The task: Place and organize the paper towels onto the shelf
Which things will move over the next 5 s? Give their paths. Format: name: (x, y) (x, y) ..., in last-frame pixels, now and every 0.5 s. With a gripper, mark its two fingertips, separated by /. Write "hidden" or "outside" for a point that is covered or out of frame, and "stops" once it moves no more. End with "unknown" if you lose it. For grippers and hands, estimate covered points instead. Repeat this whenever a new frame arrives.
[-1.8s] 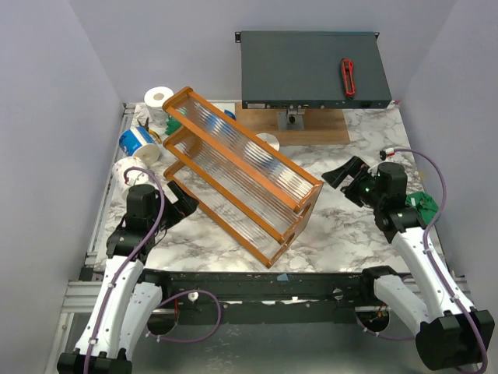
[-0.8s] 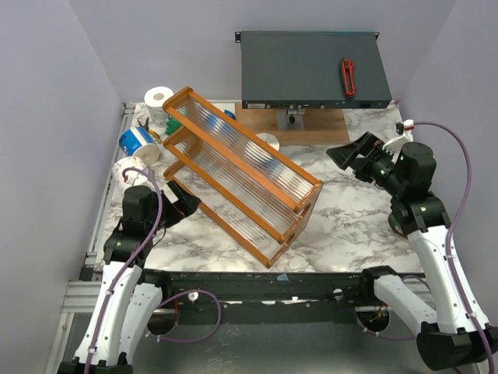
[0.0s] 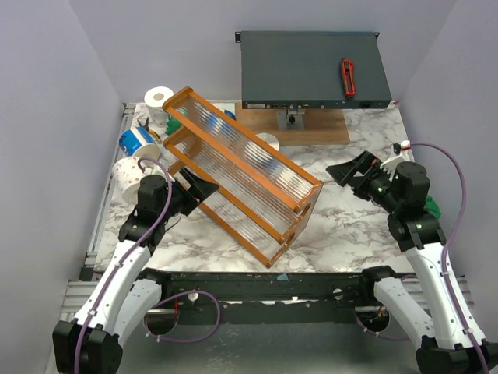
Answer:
robot's left gripper: (204, 197)/(217, 185) (216, 190)/(228, 179) (229, 189)/(235, 184) (233, 192)/(238, 188) (221, 199)/(235, 190) (194, 208)/(212, 199) (191, 216)/(210, 207) (191, 217)/(211, 209) (190, 217)/(211, 209) (193, 206)/(214, 201) (194, 205)/(214, 200)
robot's right gripper: (329, 168)/(346, 179) (326, 181)/(342, 193) (329, 182)/(345, 196) (332, 183)/(349, 198) (331, 181)/(350, 196) (312, 172)/(331, 184) (297, 178)/(317, 186) (292, 181)/(312, 188) (296, 185)/(318, 192) stops

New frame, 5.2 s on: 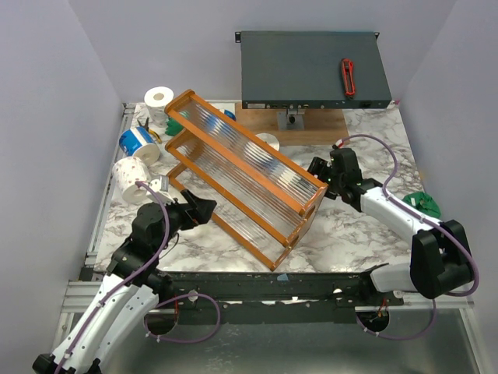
white dotted paper towel roll: (293, 181) (294, 182) (307, 183) (324, 175) (340, 164) (352, 138) (319, 117) (281, 96) (235, 99) (212, 97) (204, 94)
robot's left gripper: (195, 206)/(215, 201) (196, 206)/(216, 201) (196, 203)/(216, 198) (195, 199)/(215, 195) (192, 198)/(212, 194) (188, 203)/(207, 197) (184, 208)/(203, 202) (183, 211)/(202, 203) (182, 214)/(201, 206) stops
robot's right gripper: (300, 184)/(316, 190) (303, 184)/(313, 188) (316, 185)/(325, 189) (333, 176)/(343, 180) (350, 162)/(360, 166) (368, 137)/(379, 141) (334, 115)/(344, 117) (291, 87)/(300, 89) (242, 96)/(251, 97) (220, 91)/(229, 91) (213, 90)/(222, 91)

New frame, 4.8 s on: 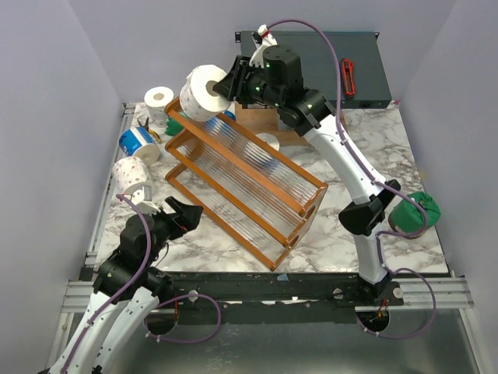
white dotted paper towel roll: (205, 93) (203, 96) (202, 96) (198, 95) (195, 94) stops
robot's right gripper: (214, 89)/(223, 90) (211, 92)/(221, 92) (207, 91)/(221, 92) (205, 89)/(223, 90) (202, 89)/(225, 89) (210, 95)/(234, 95) (282, 118)/(309, 119) (339, 159)/(366, 172) (373, 176)/(393, 195) (363, 173)/(384, 191) (356, 180)/(380, 192)

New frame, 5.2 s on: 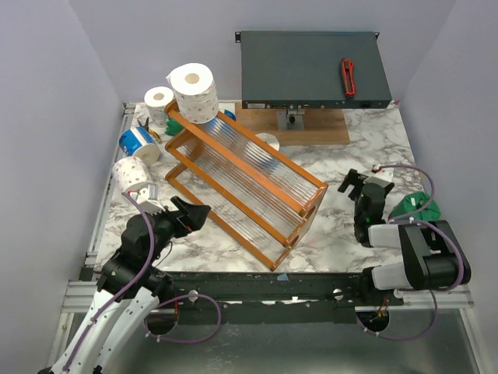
robot's left gripper: (190, 212)/(209, 206) (189, 215)/(210, 208) (187, 215)/(207, 209) (181, 217)/(202, 210) (175, 211)/(199, 204) (175, 214)/(198, 207) (184, 221)/(205, 213) (183, 221)/(204, 214) (185, 220)/(206, 212) (186, 212)/(208, 201) (156, 203)/(175, 184)
robot's right gripper: (347, 176)/(371, 184) (339, 168)/(364, 172) (339, 168)/(364, 173) (339, 168)/(364, 173) (339, 168)/(364, 173) (339, 168)/(364, 173) (339, 168)/(364, 173) (339, 169)/(364, 173) (346, 153)/(371, 162) (347, 163)/(368, 177) (342, 170)/(360, 186)

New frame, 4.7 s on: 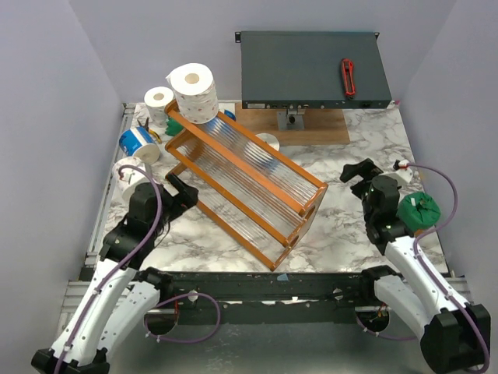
robot's left gripper: (173, 203)/(195, 189) (154, 203)/(170, 181) (148, 203)/(152, 177) (140, 201)/(139, 176) (137, 197)/(135, 173) (139, 198)/(137, 174) (138, 191)/(137, 174) (138, 188)/(137, 176) (135, 182)/(134, 177) (137, 192)/(137, 171) (140, 195)/(139, 178)
robot's right gripper: (347, 165)/(367, 181) (337, 175)/(355, 191) (329, 180)/(347, 193) (326, 182)/(344, 194) stops

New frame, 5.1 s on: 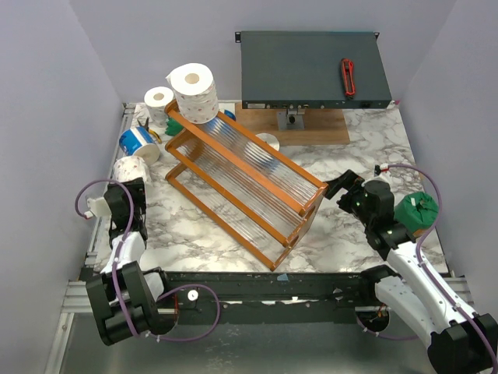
white dotted paper towel roll: (133, 178) (133, 178) (133, 177) (134, 176) (134, 175) (133, 176) (136, 187) (143, 201) (169, 215) (186, 224) (197, 229)
robot's left gripper: (140, 195)/(138, 178) (138, 191)/(136, 173) (137, 189)/(135, 174) (135, 185)/(134, 174) (135, 182)/(134, 175) (134, 182)/(134, 176) (135, 193)/(135, 186) (140, 202)/(142, 194) (159, 206)/(165, 200) (175, 212)/(181, 209) (185, 217)/(189, 215)

